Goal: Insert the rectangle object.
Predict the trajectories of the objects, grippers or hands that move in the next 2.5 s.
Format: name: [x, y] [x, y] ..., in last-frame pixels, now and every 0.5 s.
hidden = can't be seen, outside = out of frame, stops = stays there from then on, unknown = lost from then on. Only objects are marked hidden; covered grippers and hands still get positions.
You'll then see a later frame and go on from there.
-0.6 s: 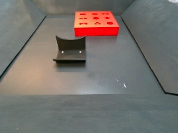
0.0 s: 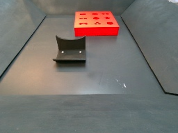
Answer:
blue rectangular peg: hidden [88, 3] [84, 4] [81, 5] [82, 7] [83, 7]

